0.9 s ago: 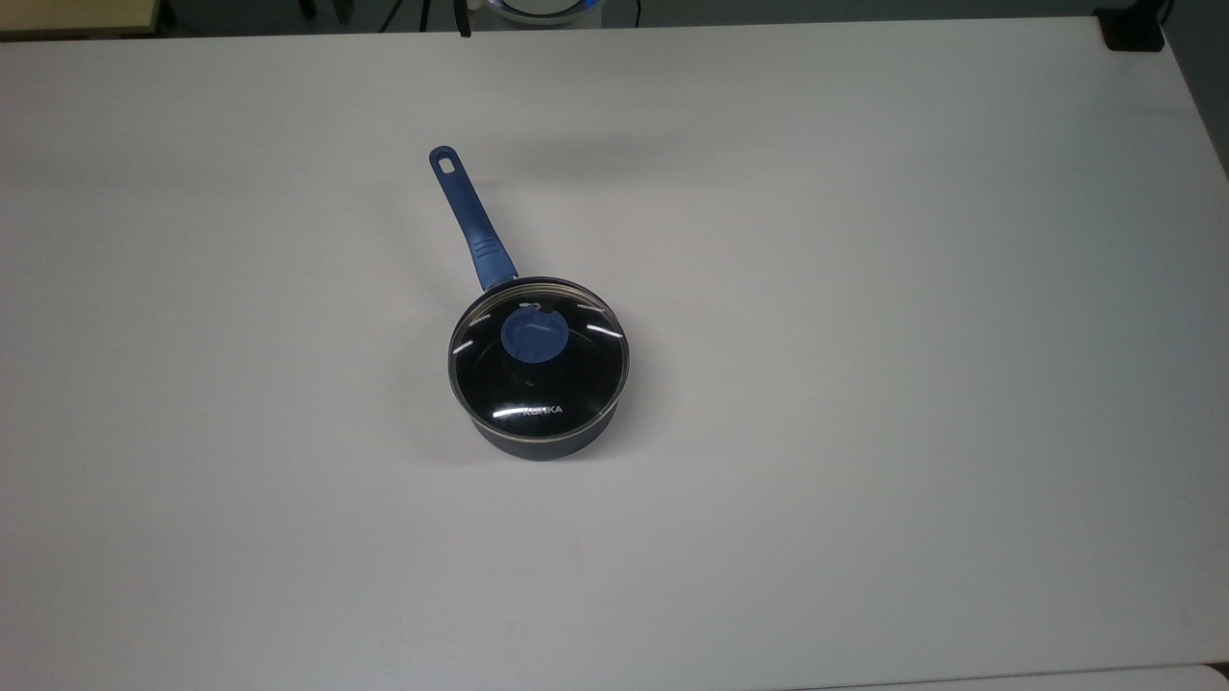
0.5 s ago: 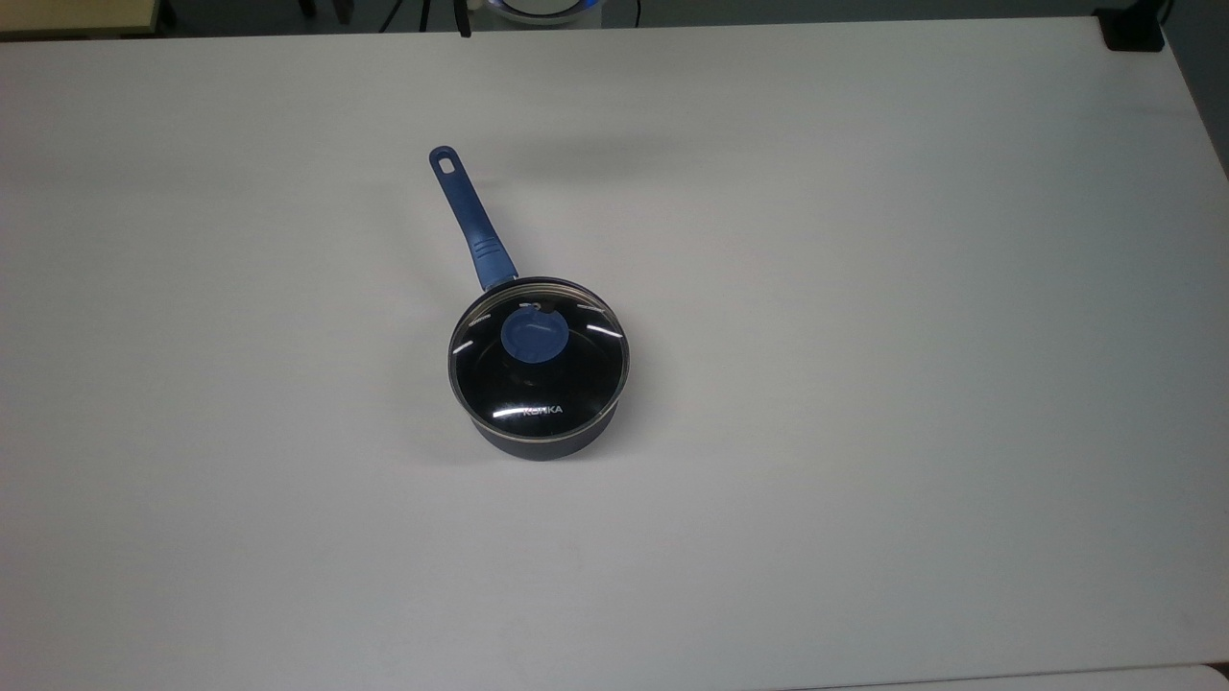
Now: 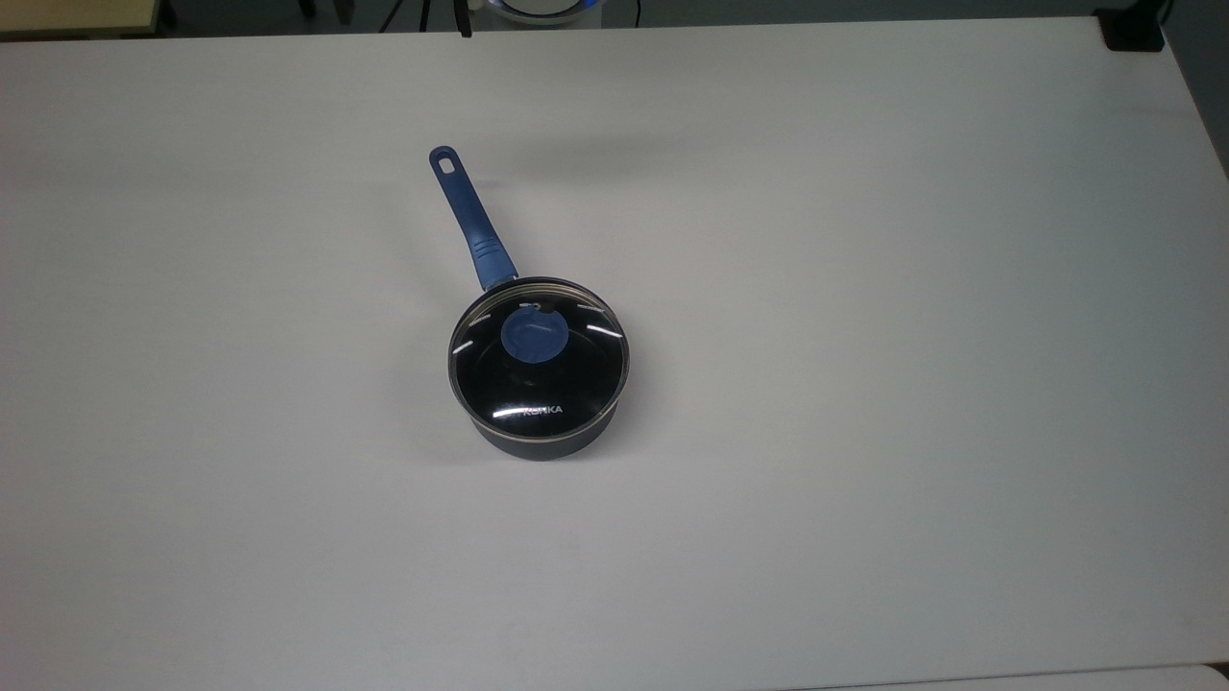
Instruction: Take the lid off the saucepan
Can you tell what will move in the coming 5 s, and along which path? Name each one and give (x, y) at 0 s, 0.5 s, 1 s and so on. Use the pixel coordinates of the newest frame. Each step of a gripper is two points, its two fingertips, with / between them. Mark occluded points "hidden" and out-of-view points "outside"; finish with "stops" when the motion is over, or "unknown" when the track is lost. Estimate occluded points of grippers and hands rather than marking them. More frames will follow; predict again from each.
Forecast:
glass lid with blue knob: (538, 355) (538, 355) (538, 355) (538, 355) (538, 355) (550, 369) (546, 368) (530, 261) (557, 133) (612, 160) (621, 210)
gripper: (355, 22)/(464, 32) (365, 71)/(470, 82) (434, 211)/(526, 241) (495, 289)/(575, 328) (499, 315)/(575, 361) (526, 333)/(581, 367) (520, 336)/(569, 365) (488, 225)/(546, 248) (500, 91)/(560, 97) (588, 134)/(640, 134) (588, 203)/(636, 201)

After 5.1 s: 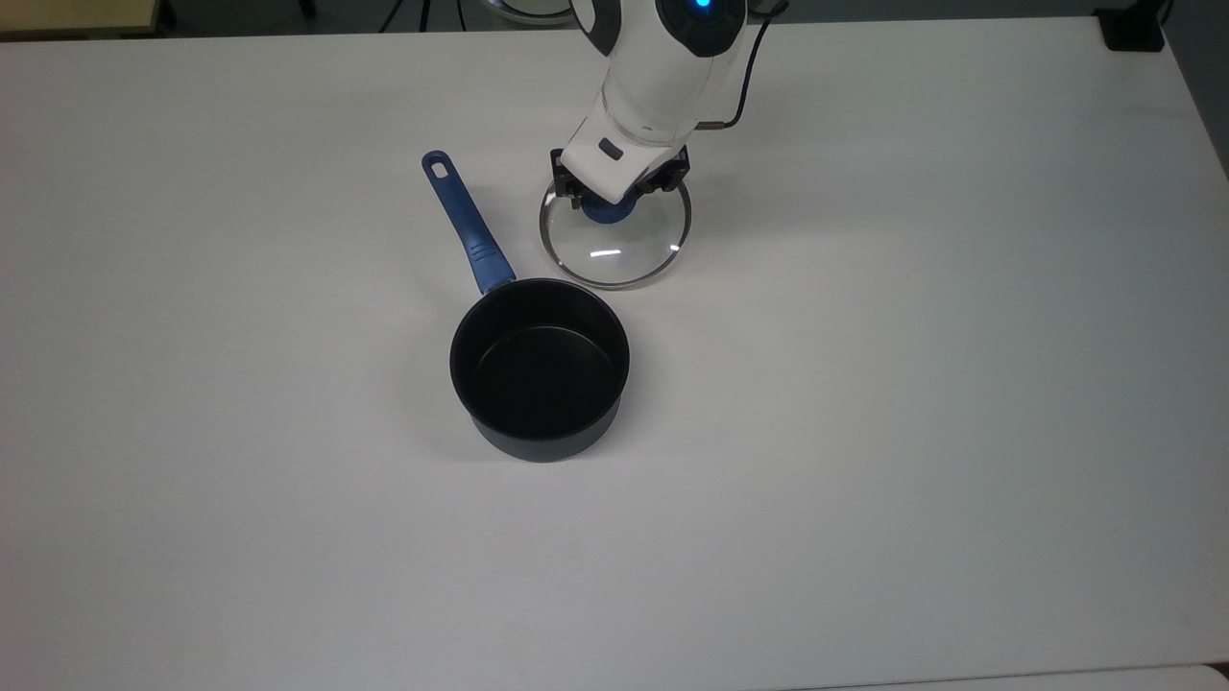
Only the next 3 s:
gripper: (584, 208)/(632, 206) (571, 207)/(650, 210) (528, 149)/(618, 163) (421, 77)/(519, 103) (333, 31)/(442, 45) (334, 30)/(444, 40) (359, 38)/(469, 49)

